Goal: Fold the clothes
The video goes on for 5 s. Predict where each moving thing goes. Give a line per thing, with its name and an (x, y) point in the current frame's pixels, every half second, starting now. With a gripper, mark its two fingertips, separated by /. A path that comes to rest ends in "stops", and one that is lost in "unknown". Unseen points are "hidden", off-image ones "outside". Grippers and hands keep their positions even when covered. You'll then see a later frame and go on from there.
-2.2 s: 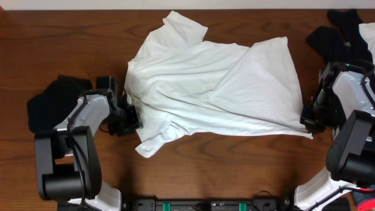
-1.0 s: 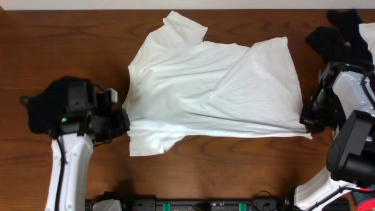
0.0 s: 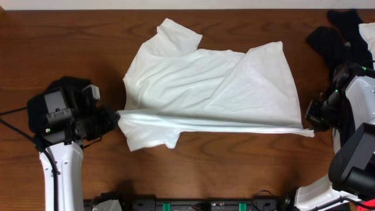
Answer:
robot's left gripper: (118, 116)/(119, 115) (117, 105)/(118, 105) (124, 102)/(124, 102) (122, 90)/(123, 90) (129, 82)/(130, 82) (131, 85)/(132, 85) (130, 84)/(131, 84) (133, 84)/(133, 84) (131, 84)/(131, 84) stops
robot's right gripper: (311, 130)/(311, 130) (301, 114)/(301, 114) (303, 106)/(303, 106) (304, 98)/(304, 98) (305, 92)/(305, 92) (299, 91)/(299, 91) (295, 85)/(295, 85) (297, 83)/(297, 83) (296, 82)/(297, 83) (296, 79)/(299, 81) (294, 82)/(299, 84)

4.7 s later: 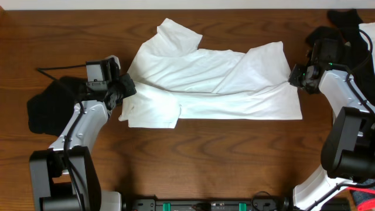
robot's left gripper: (129, 83)/(130, 83) (129, 83)/(130, 83) (125, 87)/(134, 84) (131, 125)/(140, 121) (127, 120)/(137, 117) (127, 123)/(137, 120) (135, 120)/(136, 120) (151, 99)/(151, 99) (150, 67)/(150, 67) (150, 71)/(150, 71) (142, 85)/(143, 85)
robot's right gripper: (294, 78)/(301, 81) (294, 87)/(295, 88) (289, 98)/(289, 99) stops

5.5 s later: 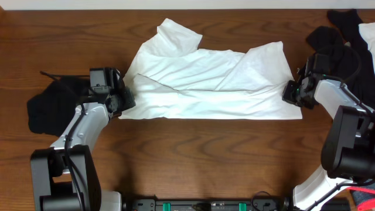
white t-shirt: (209, 80) (209, 80) (209, 80) (208, 81) (206, 86) (205, 101) (207, 105) stops
robot's left gripper: (122, 101)/(132, 98) (117, 89)/(128, 85) (134, 81)/(135, 81) (135, 97)/(135, 96) (134, 109)/(135, 108) (129, 127)/(131, 126) (123, 116)/(127, 113) (104, 86)/(120, 83) (119, 55)/(133, 52) (127, 63)/(141, 60) (140, 69)/(150, 68)
robot's right gripper: (288, 100)/(289, 100) (287, 100)/(289, 100) (287, 100)/(289, 100) (287, 100)/(289, 100) (287, 107)/(288, 107) (290, 123)/(292, 124) (292, 126)/(293, 127) (303, 93)/(319, 101) (301, 99)/(317, 106) stops

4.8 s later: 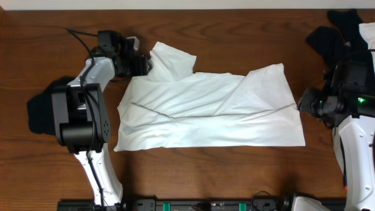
white t-shirt: (207, 105) (207, 105) (205, 105) (204, 105) (204, 105) (204, 105) (203, 105) (200, 105) (198, 107) (198, 109) (198, 115)
robot's left gripper: (138, 68)/(151, 67) (143, 73)/(146, 72) (137, 75)/(138, 74) (135, 79)/(136, 79) (135, 80)/(136, 80) (135, 80)/(136, 80) (135, 80)/(136, 80) (134, 78)/(134, 78) (125, 73)/(126, 73) (125, 79)/(125, 79) (119, 85)/(119, 84)
robot's right gripper: (301, 100)/(317, 107) (301, 101)/(316, 107) (302, 81)/(315, 86) (280, 71)/(294, 76) (275, 60)/(286, 65) (273, 61)/(283, 64) (275, 62)/(278, 63) (277, 66)/(277, 66) (290, 72)/(290, 72) (294, 76)/(294, 76) (293, 89)/(293, 89)

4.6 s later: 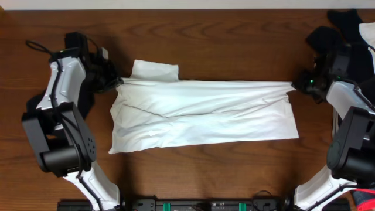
white t-shirt: (198, 110) (199, 117) (199, 120) (200, 125) stops
robot's left gripper: (122, 82)/(122, 82) (121, 89)/(121, 89) (120, 108)/(120, 108) (116, 122)/(117, 121) (116, 130)/(117, 129) (112, 132)/(117, 129) (112, 132)/(117, 129) (105, 99)/(110, 97) (135, 111)/(140, 110) (139, 138)/(146, 136) (138, 137)/(146, 134)
robot's right gripper: (297, 81)/(297, 81) (292, 91)/(292, 91) (297, 100)/(297, 100) (299, 104)/(299, 104) (300, 108)/(300, 108) (300, 108)/(302, 110) (304, 109)/(308, 112) (290, 98)/(292, 99) (282, 100)/(283, 101) (276, 112)/(278, 113) (277, 114)/(279, 114)

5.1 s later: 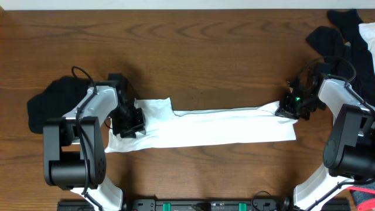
robot's left gripper: (136, 136)/(144, 133) (124, 101)/(137, 97) (129, 105)/(142, 101) (134, 107)/(138, 106) (144, 99)/(145, 99) (140, 118)/(140, 118) (132, 130)/(132, 130) (130, 137)/(131, 137) (127, 129)/(131, 128) (128, 141)/(135, 139) (131, 143)/(138, 140)

